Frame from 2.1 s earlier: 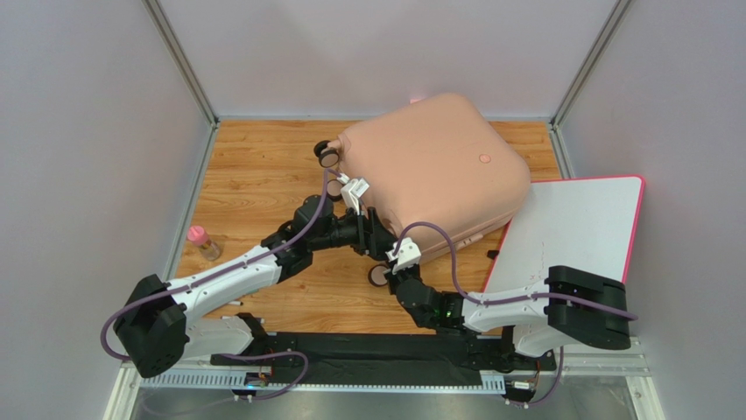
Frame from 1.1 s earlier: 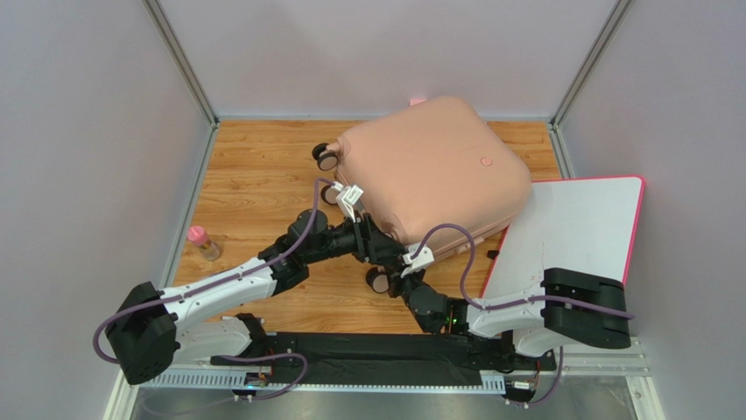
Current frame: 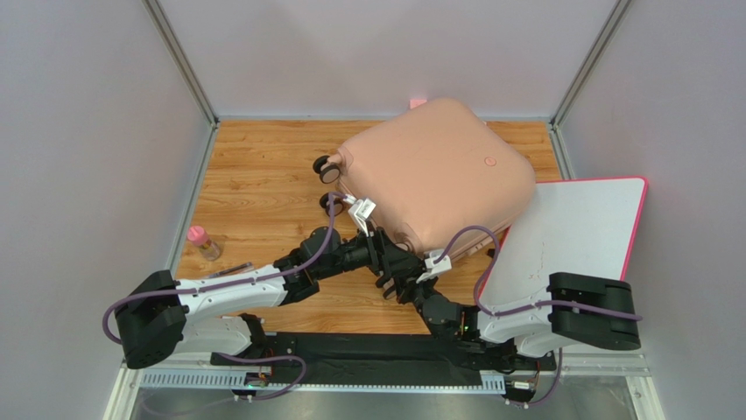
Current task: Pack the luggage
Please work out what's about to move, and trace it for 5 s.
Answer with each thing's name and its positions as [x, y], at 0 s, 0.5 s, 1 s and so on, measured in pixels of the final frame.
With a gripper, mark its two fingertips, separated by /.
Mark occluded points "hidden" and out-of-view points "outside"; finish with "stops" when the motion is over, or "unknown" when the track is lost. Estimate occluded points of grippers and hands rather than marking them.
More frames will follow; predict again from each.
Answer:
robot's left gripper: [412, 254]/[423, 260] [408, 251]/[419, 256] [404, 245]/[416, 250] [397, 247]/[409, 252] [399, 260]/[410, 266] [397, 261]/[406, 267] [394, 263]/[403, 270] [394, 264]/[403, 271] [393, 265]/[401, 276] [389, 265]/[397, 275] [387, 266]/[394, 275]
robot's right gripper: [391, 266]/[391, 266] [383, 257]/[383, 257] [379, 250]/[379, 250] [365, 266]/[383, 264] [385, 304]/[417, 298] [414, 294]/[450, 287] [437, 268]/[472, 256] [412, 217]/[453, 210] [390, 231]/[421, 234] [375, 255]/[402, 268] [376, 257]/[402, 274]

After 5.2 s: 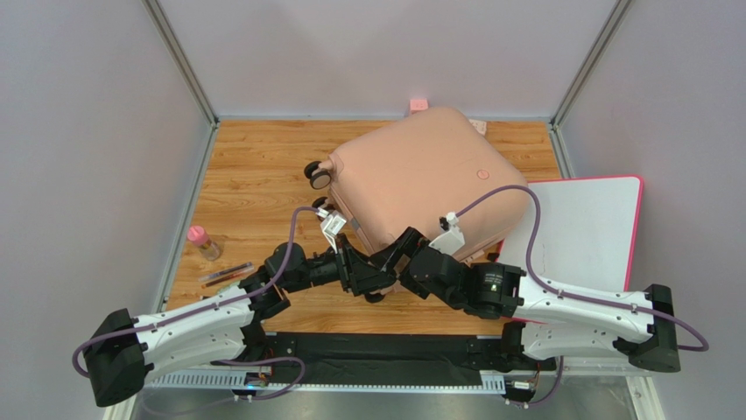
robot's left gripper: [386, 266]/[393, 276] [386, 269]/[392, 278] [365, 258]/[374, 278] [366, 271]/[374, 285] [360, 267]/[370, 283] [371, 276]/[382, 291] [381, 262]/[393, 277] [387, 268]/[390, 273] [391, 274]/[391, 274] stops

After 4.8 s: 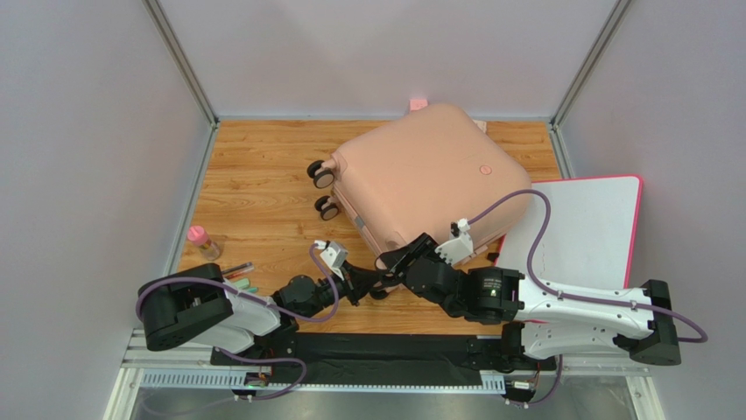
robot's left gripper: [383, 271]/[383, 271] [393, 275]/[394, 276] [395, 273]/[398, 277] [394, 271]/[394, 271] [375, 255]/[375, 255] [353, 228]/[353, 228] [361, 242]/[367, 246] [367, 250]/[378, 261] [367, 239]/[378, 251] [374, 243]/[378, 247] [375, 244]/[375, 244]

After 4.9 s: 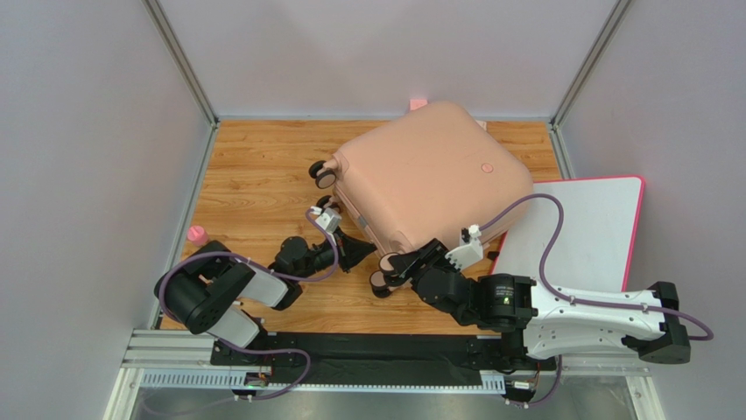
robot's left gripper: [375, 244]/[375, 244] [373, 244]/[373, 244] [371, 238]/[372, 239] [372, 239]/[372, 239] [364, 233]/[364, 233] [350, 217]/[350, 217] [337, 204]/[337, 204] [333, 197]/[333, 197] [333, 195]/[333, 195] [311, 201]/[317, 199] [294, 204]/[308, 202]
robot's right gripper: [392, 260]/[405, 270] [392, 260]/[405, 270] [392, 260]/[405, 270] [393, 260]/[405, 270] [393, 260]/[405, 270] [393, 261]/[405, 271] [393, 261]/[405, 271] [393, 261]/[405, 271] [393, 261]/[405, 271] [394, 262]/[407, 272] [401, 259]/[429, 273]

